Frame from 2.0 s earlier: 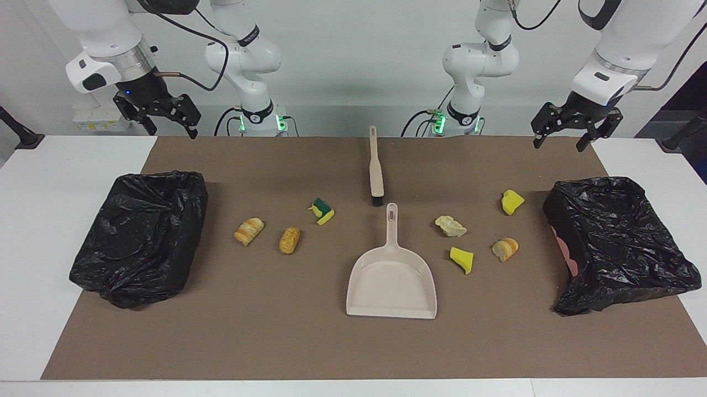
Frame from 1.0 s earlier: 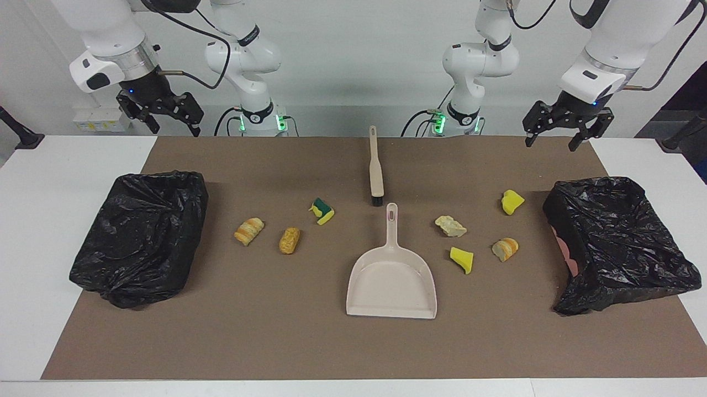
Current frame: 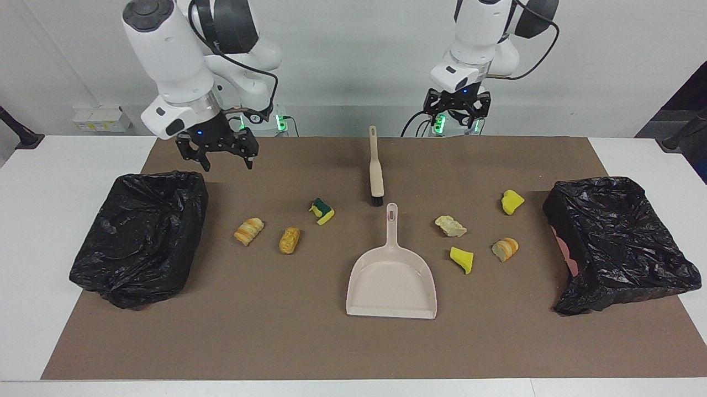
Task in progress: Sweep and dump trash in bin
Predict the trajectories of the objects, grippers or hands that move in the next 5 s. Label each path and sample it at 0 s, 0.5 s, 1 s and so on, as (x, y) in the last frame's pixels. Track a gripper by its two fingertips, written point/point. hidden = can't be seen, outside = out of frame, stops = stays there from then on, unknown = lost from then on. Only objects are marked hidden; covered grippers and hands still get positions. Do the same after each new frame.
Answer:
beige dustpan: (391, 276) (391, 276) (391, 276) (391, 276) (391, 276) (391, 276) (392, 276) (378, 277) (382, 264) (378, 245) (369, 231)
beige hand brush: (376, 169) (376, 169) (376, 169) hidden hidden (368, 165) hidden (445, 168) (492, 177) (516, 180) (523, 183)
robot's left gripper: (433, 124)/(466, 126) (393, 118)/(423, 121) (365, 130)/(391, 134) (357, 139)/(382, 145) (359, 141)/(384, 146) (370, 145)/(377, 146) (377, 143)/(385, 144) (435, 138)/(444, 138) (474, 147)/(483, 145) (492, 153)/(500, 149) (499, 159)/(506, 155)
robot's right gripper: (212, 170)/(251, 168) (285, 205)/(321, 203) (335, 227)/(369, 228) (365, 237)/(398, 239) (371, 231)/(403, 233) (381, 232)/(398, 233) (383, 232)/(394, 232) (363, 229)/(374, 228) (351, 220)/(361, 216) (334, 219)/(340, 211) (324, 220)/(327, 211)

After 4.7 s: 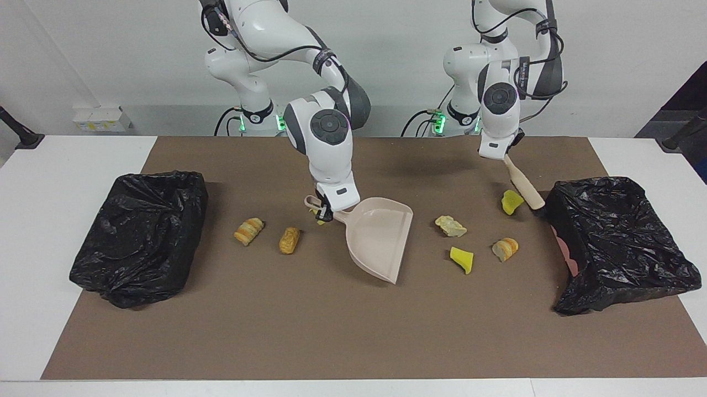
beige hand brush: (521, 181) (524, 184) (518, 199) (485, 210) (456, 218) (433, 214) (393, 206) (399, 206) (426, 215) (469, 232) (507, 247)
yellow sponge piece: (511, 202) (511, 202) (510, 204) (476, 212) (445, 218) (423, 214) (382, 207) (378, 207) (382, 208) stops
yellow sponge piece: (462, 259) (462, 259) (462, 259) (459, 260) (452, 262) (440, 264) stops
pale bread scrap: (450, 226) (450, 226) (450, 226) (443, 228) (434, 229) (411, 228) (372, 222) (369, 220) (372, 219) stops
striped croissant piece: (505, 249) (505, 249) (505, 249) (495, 257) (487, 264) stops
robot's left gripper: (497, 157)/(504, 153) (499, 160)/(506, 156) (494, 174)/(501, 170) (455, 186)/(462, 184) (443, 187)/(452, 186) (428, 186)/(437, 186) (386, 177)/(394, 178) (389, 174)/(397, 175) (404, 180)/(412, 179) (457, 199)/(466, 199) (497, 212)/(506, 212)

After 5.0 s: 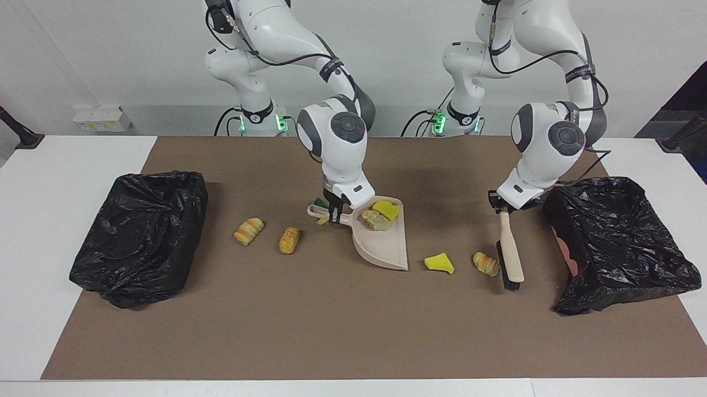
beige dustpan: (374, 229) (374, 229) (374, 229) (374, 229) (370, 232) (345, 234) (317, 235) (247, 224) (171, 213) (108, 206) (84, 206)
beige hand brush: (509, 248) (509, 251) (462, 238) (411, 218) (408, 213) (419, 206) (425, 197) (396, 174) (379, 159) stops
yellow sponge piece: (386, 210) (386, 210) (386, 210) (378, 208) (370, 212) (348, 213) (322, 212) (255, 201) (183, 190) (129, 185) (127, 191)
yellow sponge piece: (439, 264) (439, 264) (420, 256) (383, 237) (379, 242) (355, 245) (327, 246) (257, 235) (183, 224) (122, 218) (112, 229)
pale bread scrap: (376, 219) (376, 219) (376, 219) (372, 221) (364, 226) (340, 227) (312, 227) (244, 215) (170, 204) (114, 198) (118, 208)
striped croissant piece: (487, 264) (486, 264) (443, 245) (396, 214) (389, 220) (367, 223) (342, 224) (275, 213) (205, 202) (160, 201) (165, 207)
robot's left gripper: (498, 212)/(507, 213) (500, 216)/(509, 216) (461, 210)/(470, 212) (422, 189)/(429, 192) (406, 181)/(414, 182) (407, 180)/(416, 180) (414, 165)/(423, 165) (388, 144)/(395, 144) (374, 136)/(381, 136) (373, 135)/(380, 135) (368, 139)/(384, 139)
robot's right gripper: (333, 224)/(334, 215) (333, 224)/(334, 215) (333, 224)/(334, 215) (333, 224)/(334, 215) (328, 226)/(330, 217) (322, 228)/(324, 219) (270, 227)/(273, 217) (201, 218)/(205, 208) (112, 202)/(117, 192) (29, 192)/(35, 182) (13, 180)/(22, 170)

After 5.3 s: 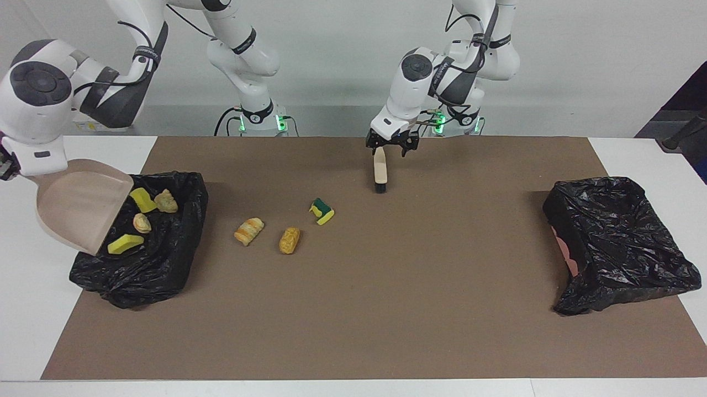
beige dustpan: (78, 203) (90, 192) (146, 200) (189, 222) (249, 244) (313, 260) (348, 272) (360, 280) stops
robot's left gripper: (374, 154)/(402, 156) (436, 174)/(469, 178) (505, 150)/(546, 154) (530, 141)/(573, 146) (535, 139)/(578, 144) (536, 139)/(579, 143) (536, 138)/(579, 143) (536, 138)/(579, 143) (537, 138)/(580, 143) (514, 150)/(557, 156) (433, 197)/(470, 203)
robot's right gripper: (10, 173)/(19, 163) (20, 151)/(31, 142) (89, 163)/(101, 155) (160, 172)/(173, 168) (239, 193)/(251, 191) (308, 208)/(319, 208) (351, 225)/(361, 225) (358, 229)/(378, 230) (359, 191)/(390, 192) (364, 151)/(393, 153) (361, 133)/(388, 133)

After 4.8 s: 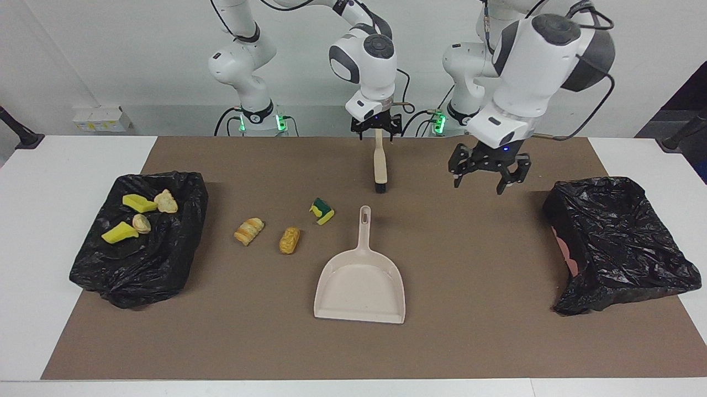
beige dustpan: (360, 280) (360, 280) (360, 280) (361, 280) (364, 281) (382, 272) (391, 258) (387, 241) (387, 225) (386, 223) (387, 219)
beige hand brush: (380, 158) (380, 158) (375, 157) hidden (333, 158) (283, 176) (235, 196) (238, 202) (253, 208) (285, 212) (328, 212)
striped bread roll: (249, 230) (249, 230) (249, 230) (249, 230) (249, 230) (249, 230) (249, 230) (252, 230) (266, 228) (297, 231) (343, 233)
golden bread nugget: (289, 240) (289, 240) (289, 240) (289, 240) (289, 240) (289, 240) (289, 240) (289, 240) (289, 240) (308, 244) (352, 248)
green and yellow sponge: (321, 211) (321, 211) (321, 211) (321, 211) (321, 211) (321, 211) (321, 211) (321, 211) (321, 211) (321, 211) (341, 211)
robot's left gripper: (461, 184)/(500, 189) (397, 211)/(432, 215) (362, 222)/(394, 227) (352, 231)/(381, 233) (363, 237)/(374, 238) (394, 225)/(404, 228) (419, 220)/(427, 226) (423, 219)/(428, 227) (425, 207)/(428, 215) (424, 198)/(430, 212) (427, 200)/(430, 208)
robot's right gripper: (362, 139)/(390, 140) (364, 131)/(388, 132) (371, 139)/(379, 140) (370, 139)/(377, 139) (340, 133)/(347, 135) (291, 148)/(299, 150) (240, 167)/(248, 168) (233, 179)/(241, 179) (250, 184)/(259, 184) (285, 187)/(293, 187) (326, 188)/(334, 188)

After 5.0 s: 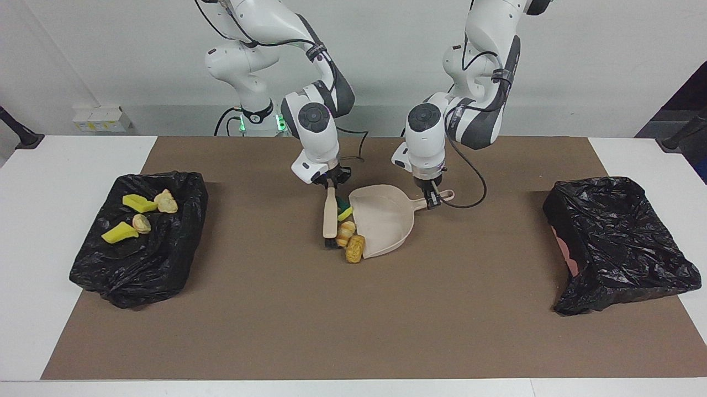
beige dustpan: (387, 218) (387, 218) (387, 218) (387, 218) (387, 217) (389, 213) (404, 216) (457, 214) (537, 204) (616, 203) (665, 210)
beige hand brush: (330, 212) (355, 202) (340, 207) (332, 225) (350, 227) (350, 220) (329, 213) (353, 193) (383, 175) stops
striped bread roll: (346, 233) (372, 223) (383, 219) (388, 217) (388, 215) (389, 210) (405, 215) (456, 214) (536, 203) (614, 200) (667, 204)
golden bread nugget: (355, 248) (364, 247) (365, 247) (365, 247) (379, 237) (389, 228) (402, 233) (459, 233) (546, 222) (633, 219) (687, 224)
green and yellow sponge: (342, 211) (366, 199) (362, 202) (360, 203) (361, 202) (364, 198) (379, 200) (429, 201) (507, 194) (582, 195) (631, 203)
robot's left gripper: (427, 200)/(430, 208) (428, 200)/(431, 208) (428, 200)/(431, 208) (427, 200)/(430, 208) (427, 200)/(430, 208) (429, 200)/(431, 209) (447, 206)/(449, 215) (506, 204)/(510, 213) (589, 187)/(596, 196) (667, 175)/(678, 184) outside
robot's right gripper: (328, 187)/(336, 187) (346, 178)/(354, 177) (336, 175)/(344, 172) (311, 204)/(319, 202) (335, 206)/(342, 203) (335, 197)/(342, 194) (314, 186)/(322, 184) (347, 167)/(355, 167) (377, 152)/(384, 152) (373, 154)/(385, 153) (367, 150)/(395, 149)

